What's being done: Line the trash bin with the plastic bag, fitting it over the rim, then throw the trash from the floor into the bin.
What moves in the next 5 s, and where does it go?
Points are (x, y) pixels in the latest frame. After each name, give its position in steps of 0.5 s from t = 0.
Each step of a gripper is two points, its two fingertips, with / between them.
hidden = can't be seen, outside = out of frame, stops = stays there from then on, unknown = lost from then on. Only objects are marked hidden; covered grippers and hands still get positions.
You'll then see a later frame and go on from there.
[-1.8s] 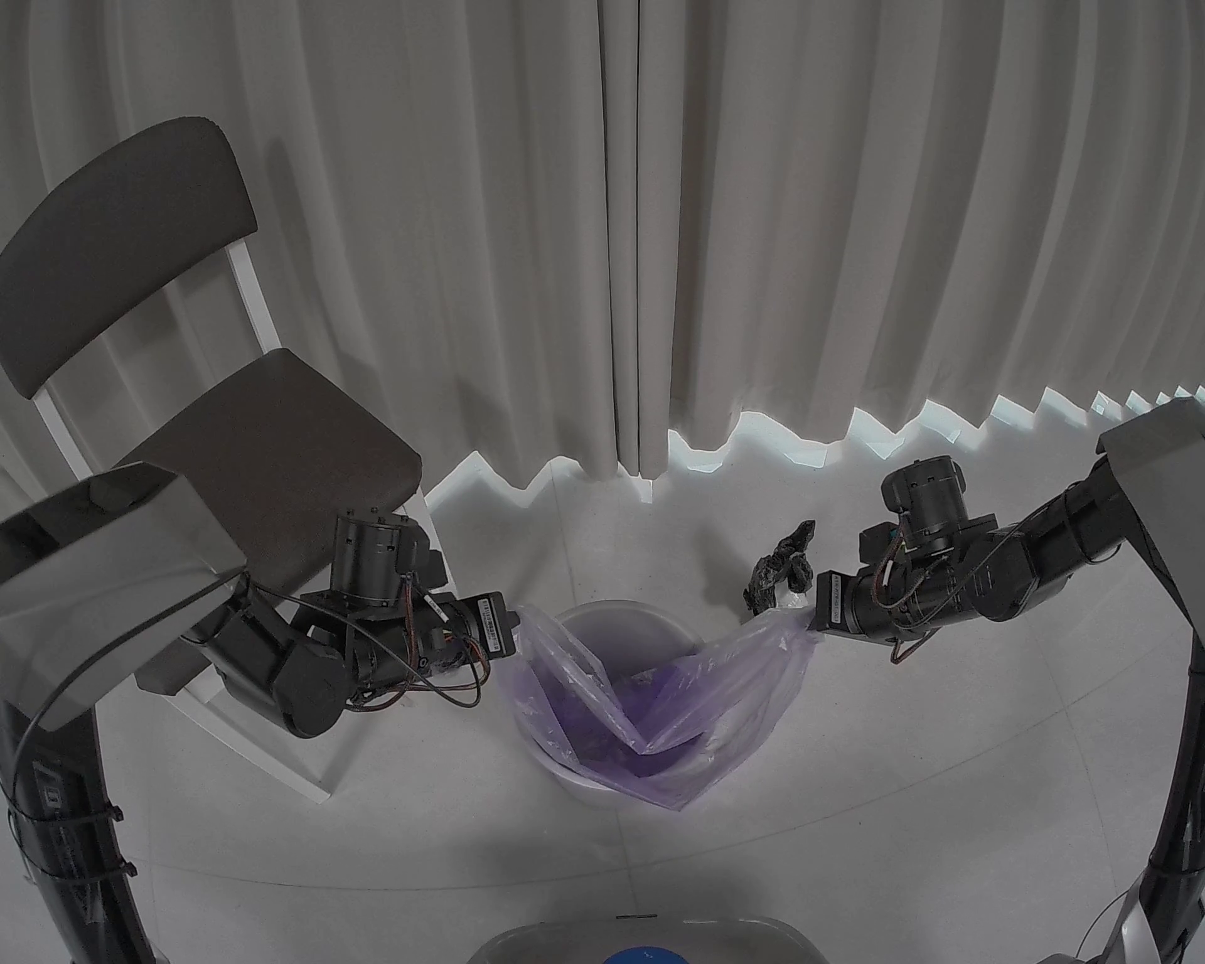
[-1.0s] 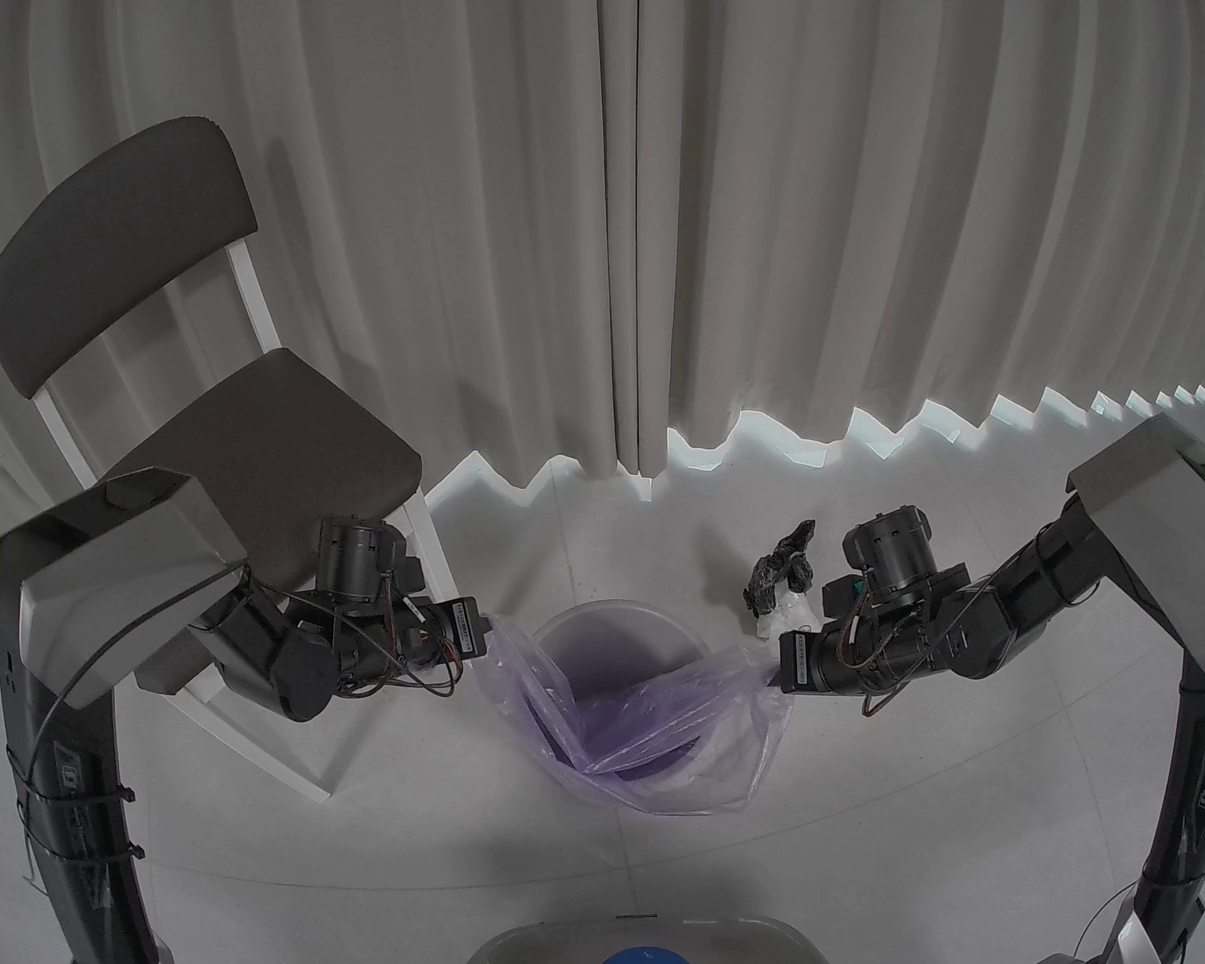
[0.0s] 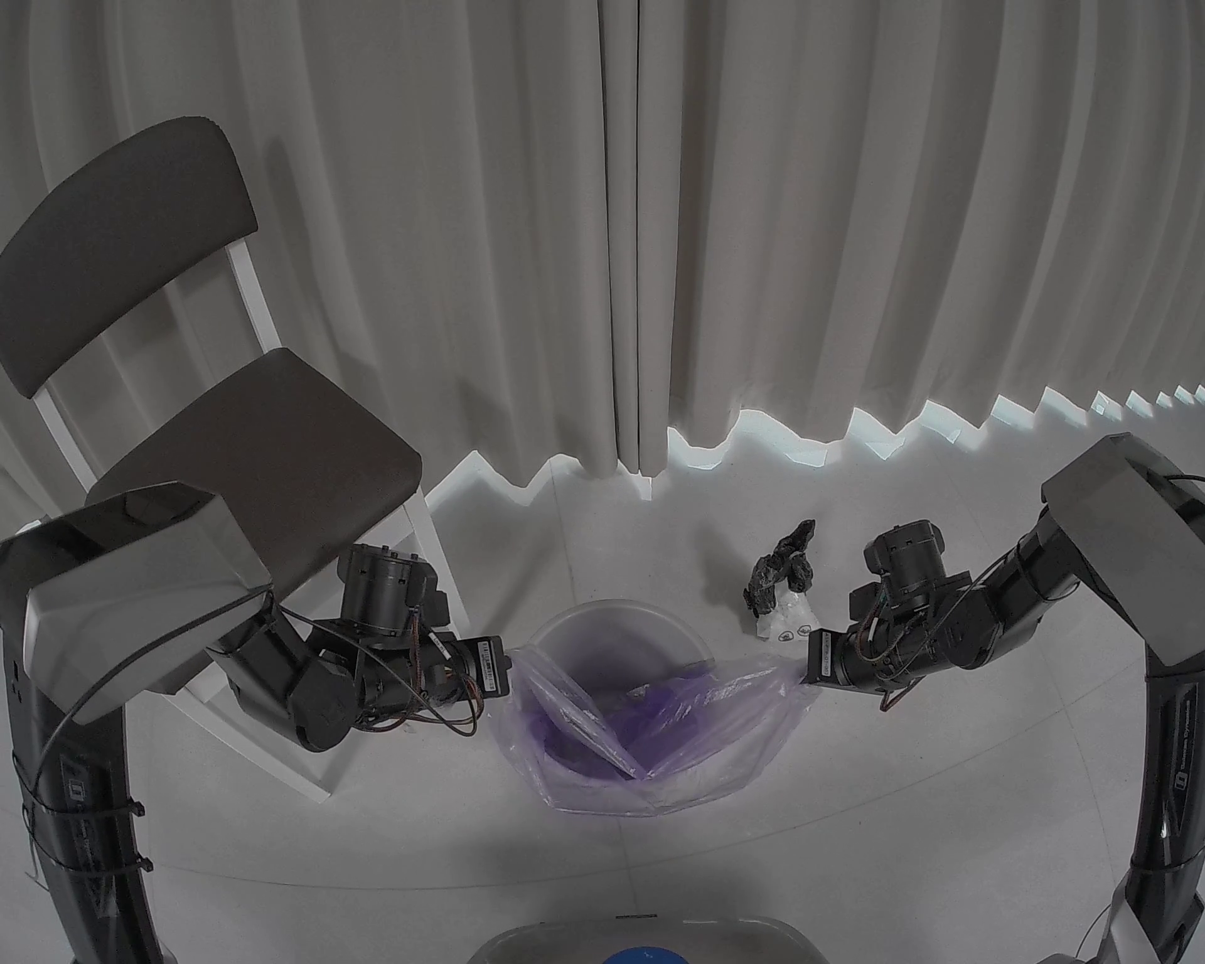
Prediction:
robot's left gripper: (498, 667)/(502, 667) (497, 654)/(500, 654) (518, 660)/(522, 659) (497, 648)/(501, 648) (508, 649)/(511, 648) (507, 660)/(514, 660) (463, 663)/(541, 658) (435, 647)/(518, 644) (383, 589)/(483, 605) (360, 607)/(473, 650) (343, 600)/(457, 647)
robot's right gripper: (796, 685)/(800, 686) (770, 690)/(774, 690) (778, 690)/(781, 691) (740, 709)/(801, 713) (752, 686)/(823, 688) (712, 712)/(787, 700) (705, 714)/(784, 696) (729, 715)/(814, 670) (786, 663)/(879, 610) (868, 683)/(959, 624) (848, 679)/(939, 618)

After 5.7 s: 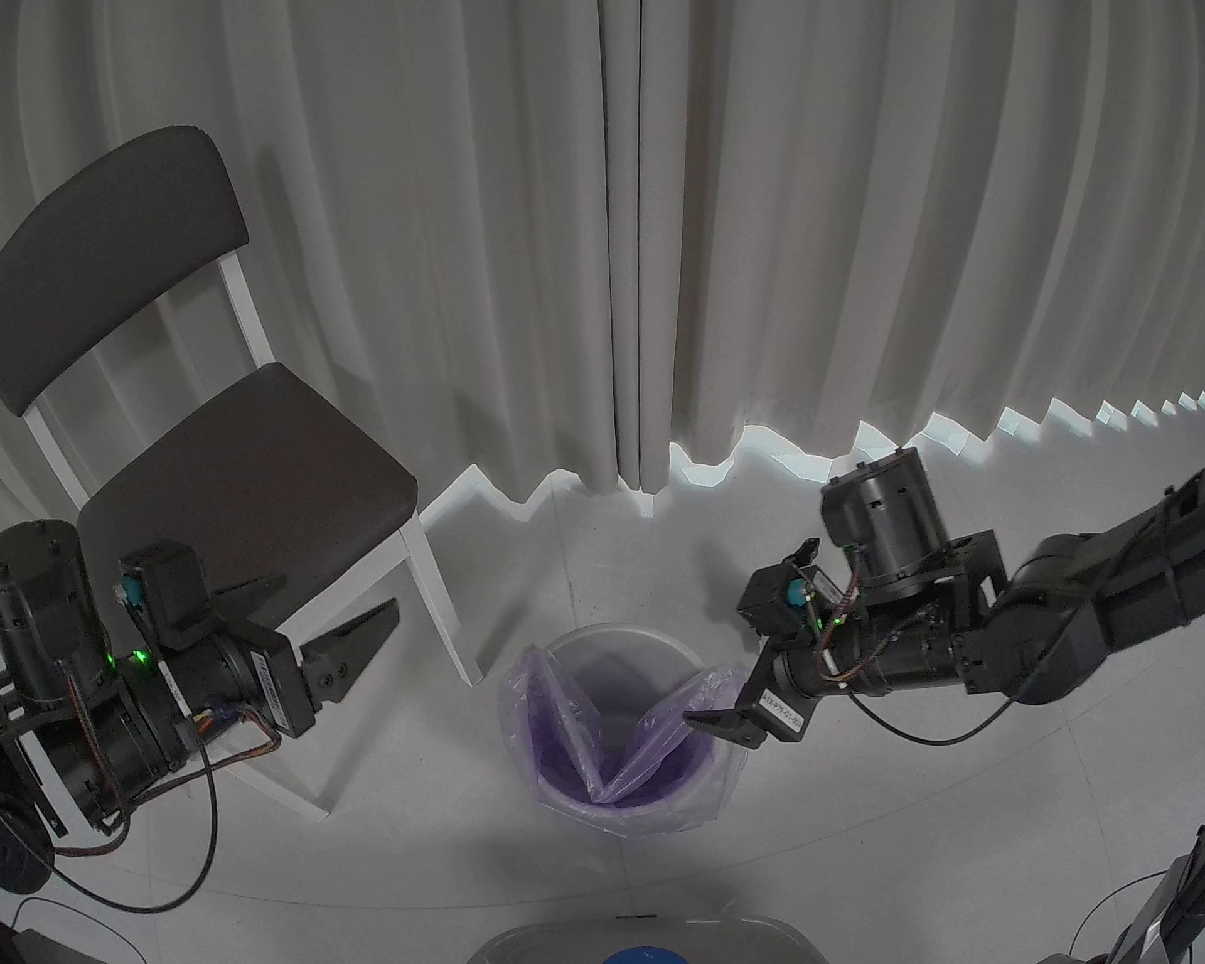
purple plastic bag: (621, 747) (621, 745) (620, 743) (619, 742) (619, 741) (619, 737) (623, 730) (626, 719) stops
robot's left gripper: (277, 582)/(383, 613) (230, 578)/(329, 599) (212, 586)/(307, 606) (206, 586)/(301, 605) (195, 585)/(288, 603) (192, 586)/(285, 603) (191, 590)/(283, 609) (189, 595)/(280, 616) (183, 598)/(273, 619) (176, 596)/(265, 619) (188, 562)/(281, 602)
robot's right gripper: (685, 722)/(736, 619) (665, 766)/(695, 666) (654, 774)/(673, 683) (662, 777)/(680, 692) (656, 777)/(675, 695) (661, 743)/(668, 715) (668, 689)/(669, 685) (679, 591)/(681, 586) (676, 605)/(687, 583) (649, 554)/(698, 481) (759, 518)/(827, 462)

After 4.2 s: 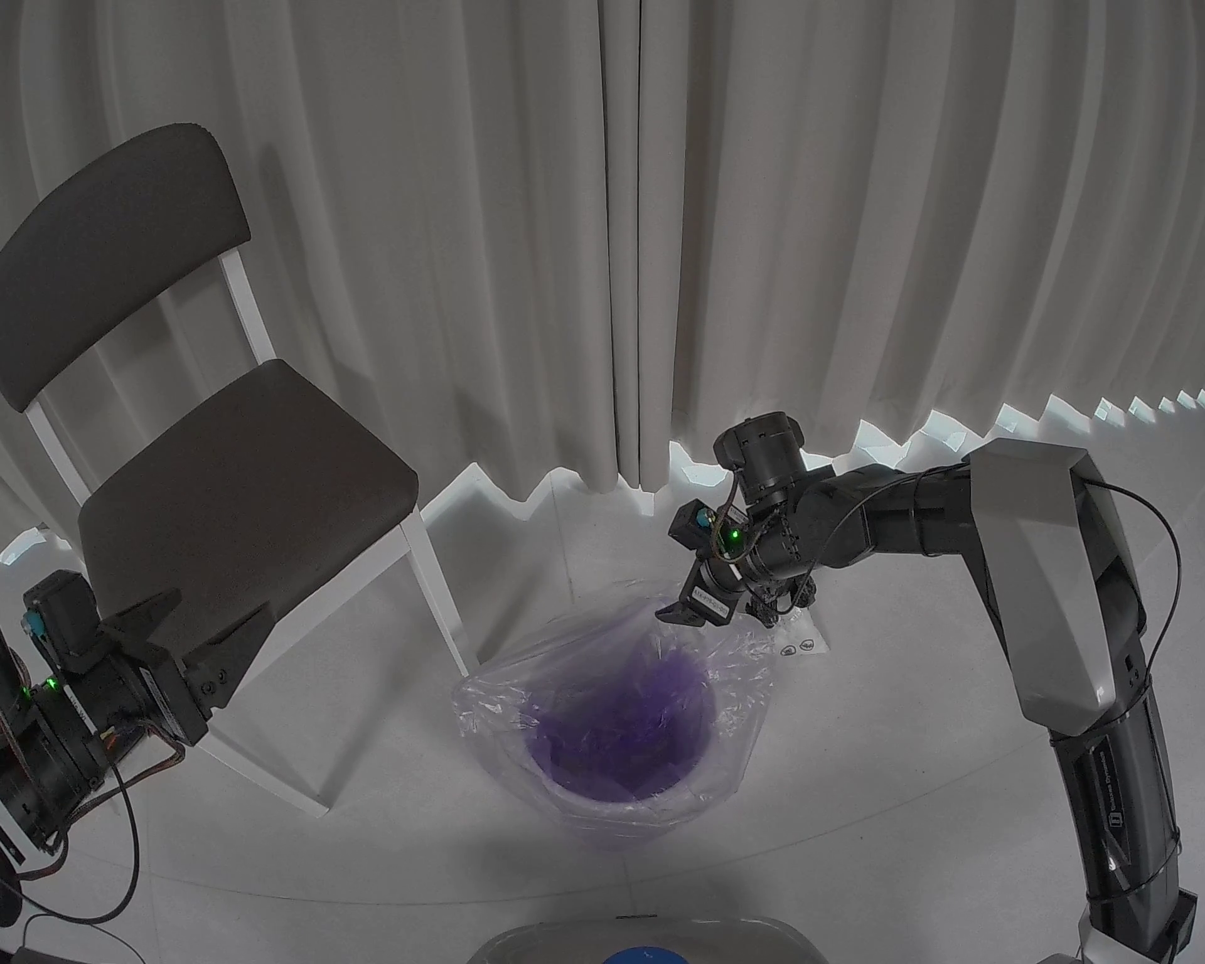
purple plastic bag: (621, 715) (621, 716) (620, 717) (621, 723) (626, 739) stops
robot's left gripper: (182, 600)/(272, 621) (176, 586)/(264, 609) (212, 554)/(310, 605) (295, 595)/(401, 664) (378, 625)/(487, 669) (476, 623)/(573, 673) (515, 620)/(591, 682) (518, 631)/(586, 689) (532, 637)/(597, 692) (544, 650)/(596, 693) (559, 652)/(563, 654)
robot's right gripper: (657, 612)/(692, 541) (667, 536)/(724, 468) (842, 524)/(913, 475) (1009, 636)/(1073, 583) (982, 606)/(1049, 567) (907, 641)/(979, 609) (892, 648)/(964, 612) (888, 651)/(962, 614) (884, 654)/(958, 618) stops

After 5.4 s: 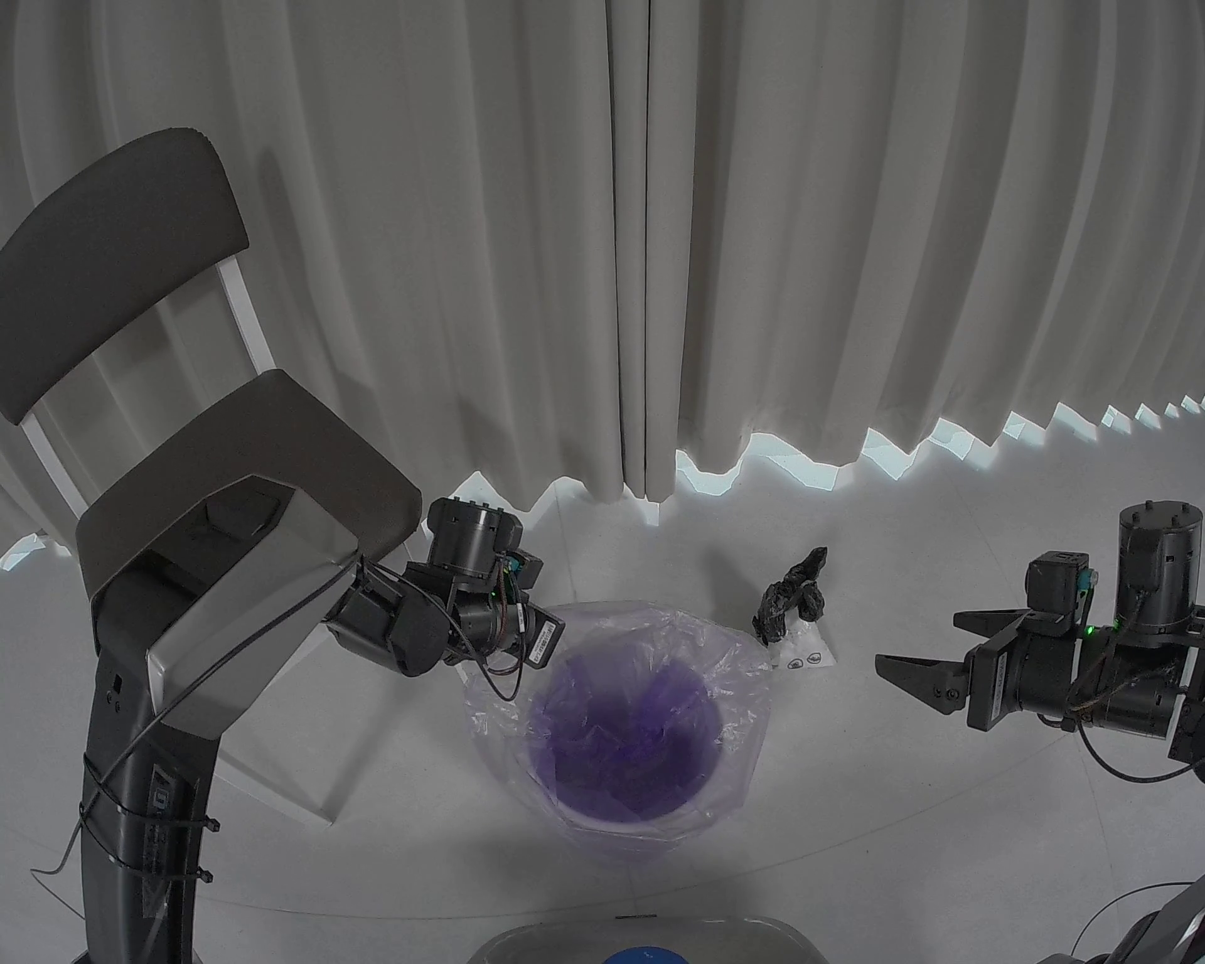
robot's left gripper: (542, 616)/(546, 618) (547, 587)/(551, 589) (499, 568)/(576, 600) (471, 604)/(552, 640) (450, 633)/(536, 659) (462, 627)/(548, 647) (479, 620)/(561, 640) (457, 634)/(535, 651) (455, 644)/(532, 662) (454, 647)/(531, 664) (451, 659)/(528, 677)
robot's right gripper: (880, 664)/(955, 626) (880, 664)/(956, 626) (882, 661)/(957, 624) (855, 644)/(933, 613) (779, 605)/(858, 585) (743, 646)/(816, 629) (725, 649)/(794, 633) stops

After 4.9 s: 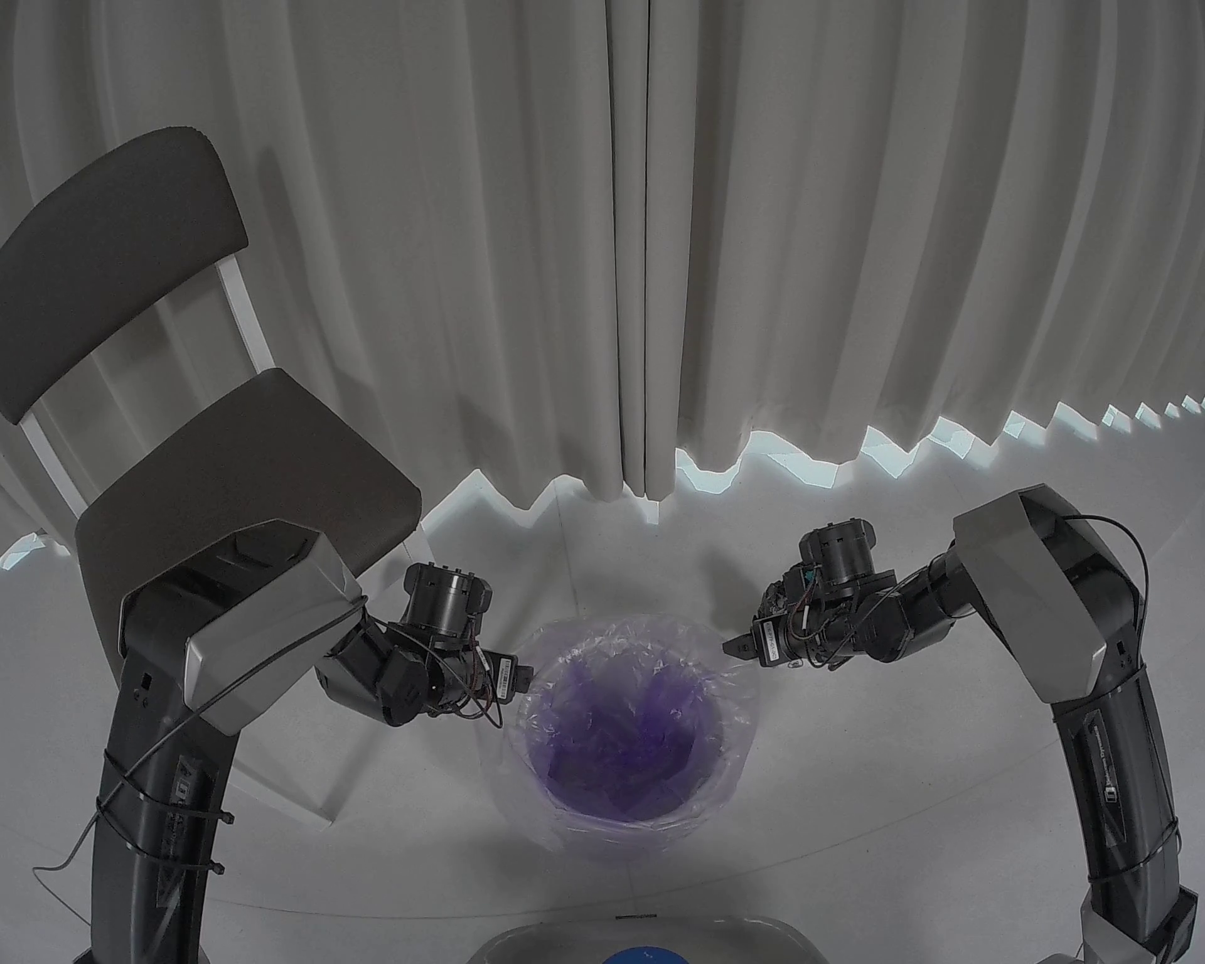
purple plastic bag: (623, 734) (623, 730) (621, 695) (620, 693) (620, 691) (619, 701) (619, 709) (619, 710) (619, 704) stops
round light grey trash bin: (625, 738) (625, 734) (623, 697) stops
robot's left gripper: (451, 659)/(528, 677) (445, 652)/(524, 670) (442, 636)/(521, 652) (425, 632)/(503, 645) (430, 641)/(507, 656) (436, 658)/(511, 674) (435, 667)/(510, 683) (424, 660)/(502, 677) (412, 658)/(492, 675) (409, 673)/(490, 693) (408, 668)/(488, 689)
robot's right gripper: (728, 650)/(793, 634) (730, 653)/(795, 637) (727, 635)/(793, 620) (719, 614)/(785, 601) (714, 627)/(778, 613) (714, 642)/(778, 628) (717, 658)/(780, 643) (729, 656)/(793, 642) (745, 641)/(810, 628) (735, 674)/(802, 656) (728, 666)/(794, 650)

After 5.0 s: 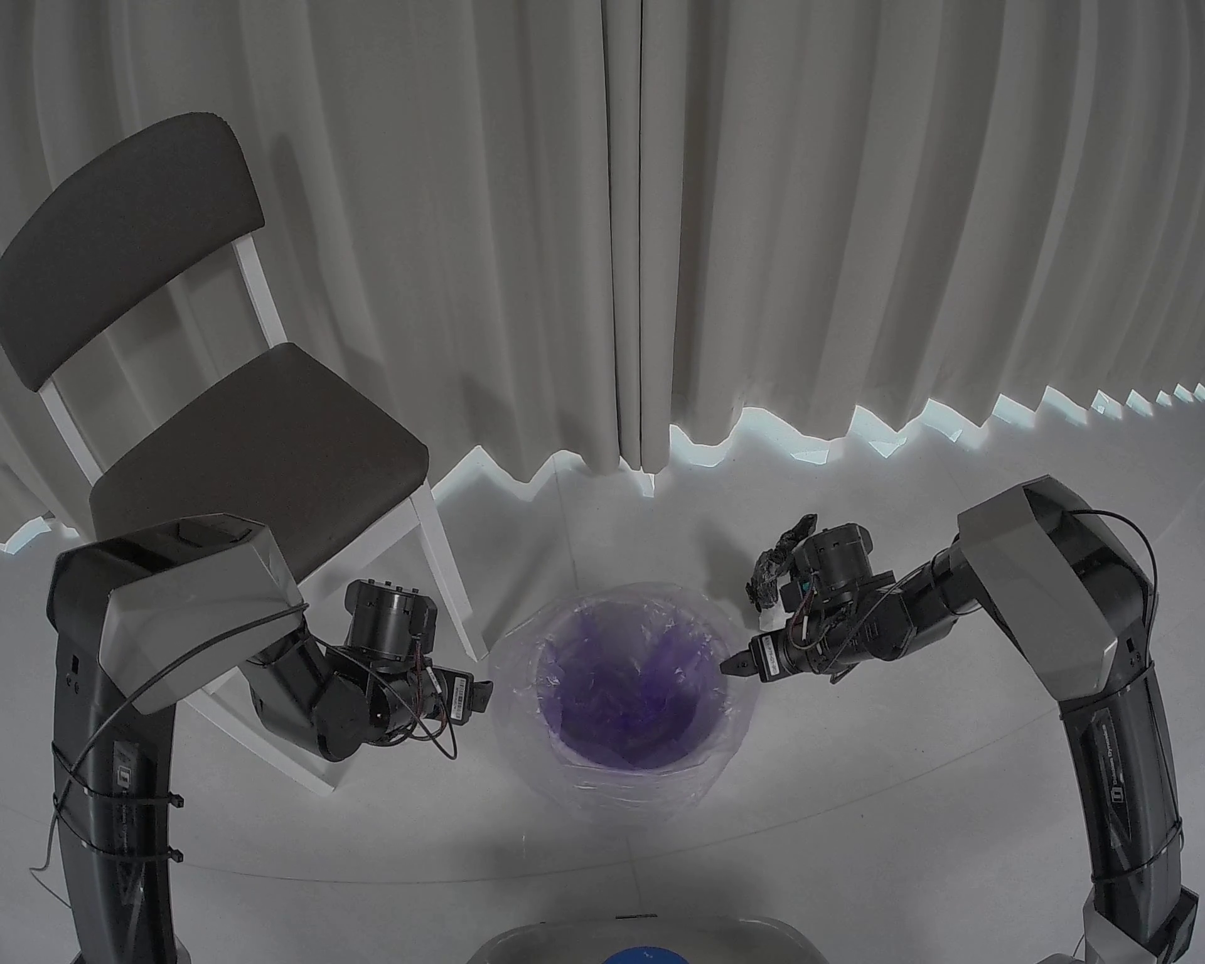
robot's left gripper: (408, 668)/(488, 689) (407, 663)/(487, 682) (407, 662)/(487, 681) (408, 661)/(489, 680) (408, 659)/(489, 677) (418, 679)/(497, 700) (444, 656)/(520, 674) (454, 622)/(525, 643) (457, 638)/(526, 657) (444, 630)/(514, 646) (425, 611)/(500, 628)
robot's right gripper: (728, 666)/(794, 650) (726, 646)/(792, 633) (735, 649)/(799, 637) (735, 701)/(797, 690) (741, 608)/(803, 601) (758, 598)/(822, 588) (779, 575)/(845, 565) (794, 567)/(859, 558) (795, 589)/(858, 578) (783, 615)/(844, 606) (759, 642)/(820, 632)

